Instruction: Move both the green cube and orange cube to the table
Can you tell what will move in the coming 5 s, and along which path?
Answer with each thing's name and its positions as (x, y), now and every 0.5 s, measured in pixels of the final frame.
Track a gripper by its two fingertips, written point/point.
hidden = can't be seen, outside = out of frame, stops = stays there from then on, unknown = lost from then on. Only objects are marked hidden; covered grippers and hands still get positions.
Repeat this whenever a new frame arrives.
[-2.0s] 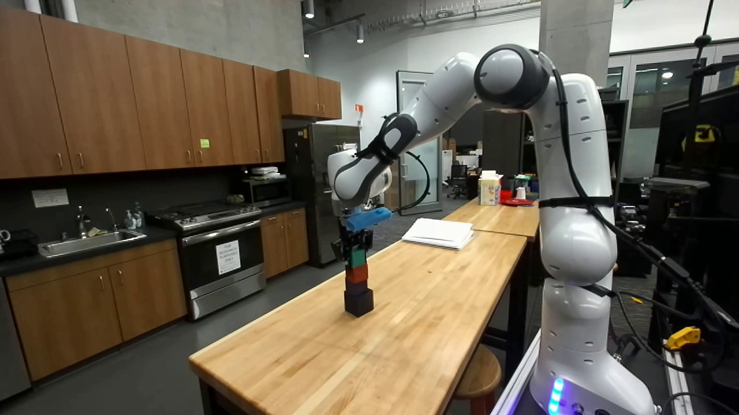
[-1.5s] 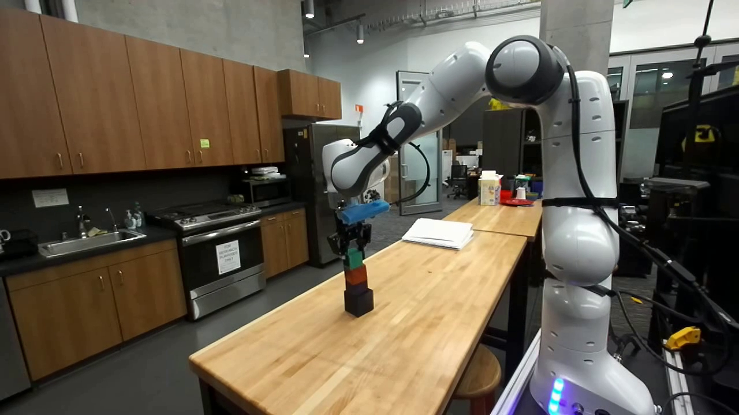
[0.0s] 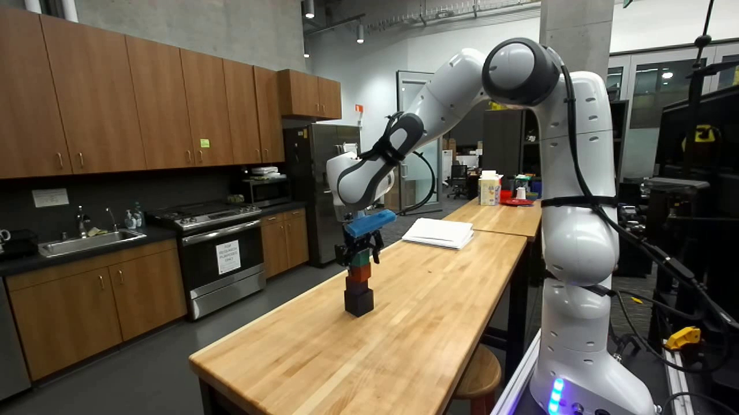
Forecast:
gripper: (376, 264)/(353, 276) (377, 265)/(354, 277) (380, 260)/(356, 270) (385, 253)/(356, 256) (382, 250)/(351, 247) (380, 244)/(352, 237) (380, 244)/(352, 238) (381, 244)/(353, 238) (385, 239)/(358, 233) (388, 242)/(363, 235) (390, 250)/(367, 244)

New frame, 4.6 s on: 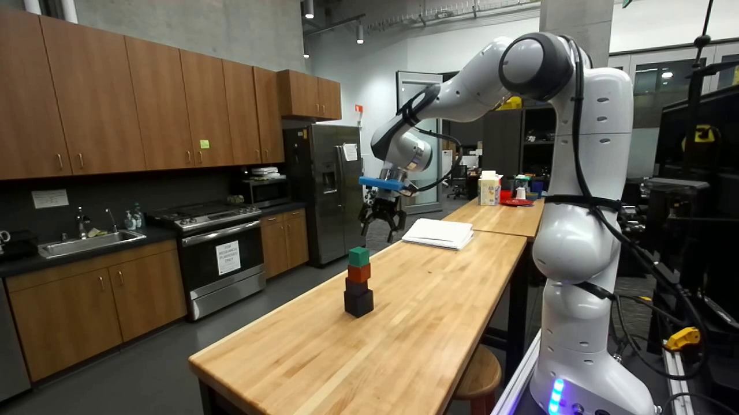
green cube: (359, 256) (359, 256) (359, 256) (359, 256) (359, 256) (359, 256) (358, 256) (355, 257) (354, 258) (351, 261) (348, 269)
orange cube: (359, 272) (359, 272) (359, 272) (359, 272) (359, 272) (359, 272) (358, 272) (355, 273) (354, 274) (351, 277) (348, 286)
gripper: (388, 243)/(364, 237) (390, 252)/(367, 246) (388, 261)/(366, 255) (382, 266)/(360, 259) (374, 268)/(352, 261) (371, 271)/(348, 265) (370, 272)/(349, 266) (366, 274)/(352, 271) (365, 275)/(351, 272) (361, 279)/(346, 276) (357, 286)/(341, 283)

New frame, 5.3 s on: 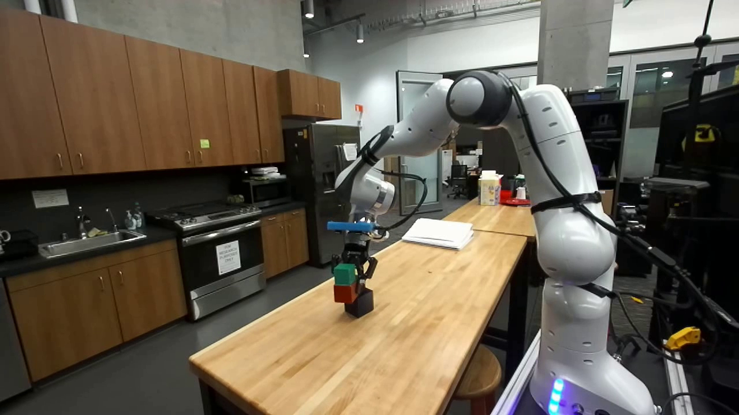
green cube: (345, 274) (345, 283) (349, 299) (357, 312) (366, 319) (369, 325) stops
orange cube: (345, 292) (346, 301) (349, 318) (357, 330) (367, 339) stops
gripper: (356, 293)/(340, 291) (357, 303)/(339, 301) (360, 317)/(340, 316) (367, 329)/(347, 329) (375, 335)/(356, 337) (377, 340)/(356, 344) (373, 332)/(342, 337) (366, 311)/(336, 318) (360, 285)/(332, 293) (359, 263)/(334, 272) (366, 252)/(345, 265)

